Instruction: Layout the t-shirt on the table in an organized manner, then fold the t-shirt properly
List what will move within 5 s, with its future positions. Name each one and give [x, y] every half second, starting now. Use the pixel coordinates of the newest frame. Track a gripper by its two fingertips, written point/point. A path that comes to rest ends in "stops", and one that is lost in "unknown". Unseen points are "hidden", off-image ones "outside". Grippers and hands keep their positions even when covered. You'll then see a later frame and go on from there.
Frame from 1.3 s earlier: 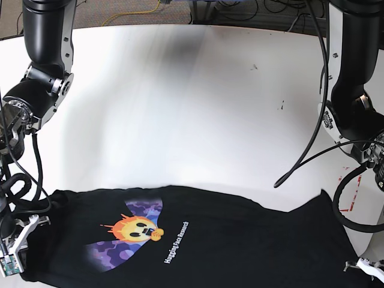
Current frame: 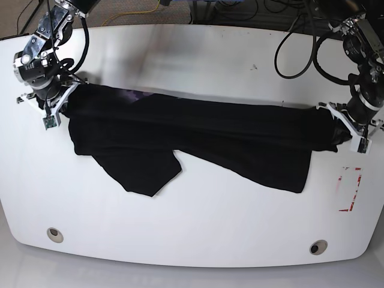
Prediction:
black t-shirt: [190, 136] [191, 126] [192, 117] [193, 108] stops
robot's left gripper: [335, 141]/[334, 141] [334, 101]/[333, 101] [330, 69]/[329, 69] [330, 68]/[329, 68] [331, 73]/[330, 72] [335, 83]/[333, 82] [350, 95]/[328, 89] [359, 119]/[336, 113] [363, 125]/[340, 120] stops
robot's right gripper: [62, 106]/[60, 106] [74, 76]/[72, 77] [77, 60]/[75, 61] [78, 60]/[77, 60] [78, 64]/[76, 65] [79, 67]/[75, 68] [89, 70]/[57, 75] [85, 74]/[53, 79] [74, 88]/[42, 91] [81, 92]/[48, 97] [86, 73]/[54, 81]

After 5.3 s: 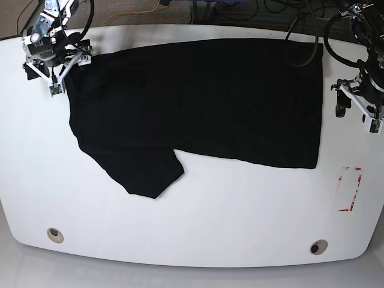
robot's left gripper: [362, 125]/[339, 120] [354, 126]/[331, 120] [351, 126]/[329, 119] [351, 126]/[329, 119] [351, 126]/[329, 119] [351, 126]/[329, 119] [351, 126]/[329, 119] [351, 126]/[329, 119] [347, 124]/[325, 116] stops
robot's right gripper: [82, 70]/[50, 76] [78, 101]/[46, 105] [105, 104]/[72, 114] [108, 92]/[77, 101] [112, 92]/[88, 101] [100, 96]/[99, 96] [96, 95]/[96, 96] [88, 98]/[87, 98] [90, 104]/[89, 104] [99, 114]/[75, 120] [79, 105]/[52, 111]

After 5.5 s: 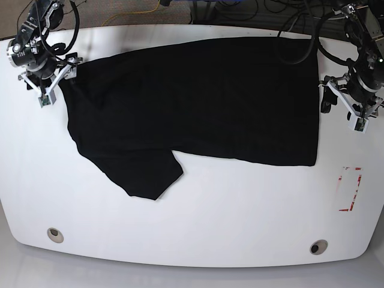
black t-shirt: [190, 107] [190, 107] [190, 107] [190, 107] [190, 107] [190, 110] [193, 113] [196, 115] stops
robot's left gripper: [347, 121]/[324, 115] [328, 98]/[311, 92] [312, 94]/[296, 86] [312, 90]/[296, 82] [308, 80]/[302, 77] [314, 80]/[309, 78] [321, 83]/[317, 81] [323, 83]/[318, 81] [325, 92]/[320, 89] [331, 103]/[320, 97] [332, 107]/[320, 100]
robot's right gripper: [75, 84]/[53, 88] [83, 79]/[61, 84] [85, 76]/[65, 79] [84, 77]/[64, 80] [84, 78]/[64, 81] [77, 76]/[65, 77] [66, 83]/[62, 83] [69, 84]/[47, 89] [66, 95]/[42, 101] [70, 97]/[45, 104] [55, 90]/[31, 94]

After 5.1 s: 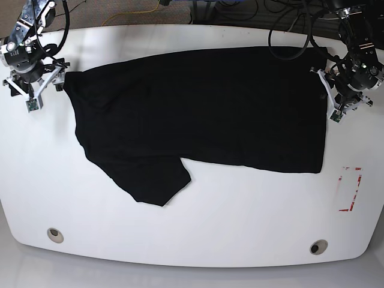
black t-shirt: [196, 115] [196, 115] [196, 115] [196, 115] [196, 115] [196, 115] [194, 114] [191, 113] [188, 110] [185, 107] [184, 106]
robot's left gripper: [331, 106]/[320, 100] [335, 116]/[323, 110] [347, 141]/[334, 138] [328, 114]/[316, 109] [315, 102]/[309, 100] [324, 100]/[311, 95] [329, 91]/[317, 87] [333, 81]/[320, 78] [332, 80]/[320, 76] [335, 83]/[323, 79] [337, 91]/[324, 87]
robot's right gripper: [61, 93]/[37, 98] [85, 114]/[60, 120] [83, 139]/[59, 142] [81, 111]/[56, 115] [90, 98]/[72, 101] [94, 86]/[66, 90] [95, 85]/[73, 87] [90, 83]/[79, 84] [86, 67]/[77, 68] [87, 57]/[78, 59] [95, 59]/[62, 66]

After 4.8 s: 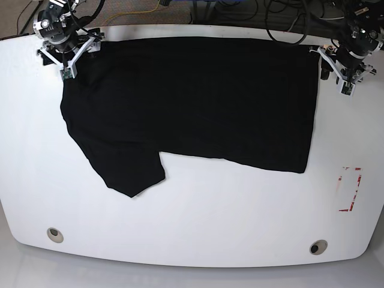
robot's left gripper: [336, 87]/[324, 83] [340, 98]/[327, 93] [341, 123]/[329, 119] [334, 168]/[321, 164] [335, 182]/[322, 179] [333, 173]/[320, 170] [334, 171]/[321, 168] [342, 165]/[331, 164] [337, 167]/[321, 170] [327, 168]/[309, 171] [318, 169]/[299, 171]
robot's right gripper: [94, 58]/[65, 64] [88, 65]/[55, 71] [76, 103]/[43, 107] [71, 137]/[42, 135] [78, 156]/[52, 153] [98, 155]/[73, 152] [109, 158]/[83, 156] [106, 157]/[99, 157] stops

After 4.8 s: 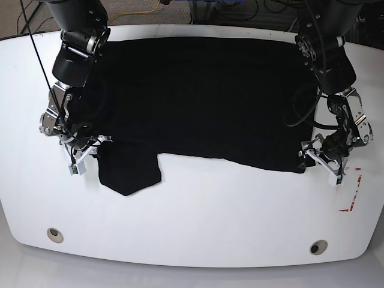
robot's left gripper: [319, 167]/[300, 169] [310, 165]/[293, 169] [304, 170]/[288, 173] [292, 168]/[288, 169] [293, 167]/[292, 167] [297, 173]/[296, 173] [301, 169]/[300, 169] [309, 156]/[308, 156] [311, 149]/[310, 148] stops
robot's right gripper: [105, 156]/[101, 156] [105, 155]/[101, 155] [105, 155]/[101, 155] [105, 156]/[101, 156] [100, 160]/[96, 160] [90, 163]/[86, 163] [74, 159]/[69, 159] [62, 143]/[57, 143] [74, 137]/[65, 139] [99, 165]/[69, 165] [108, 162]/[83, 159]

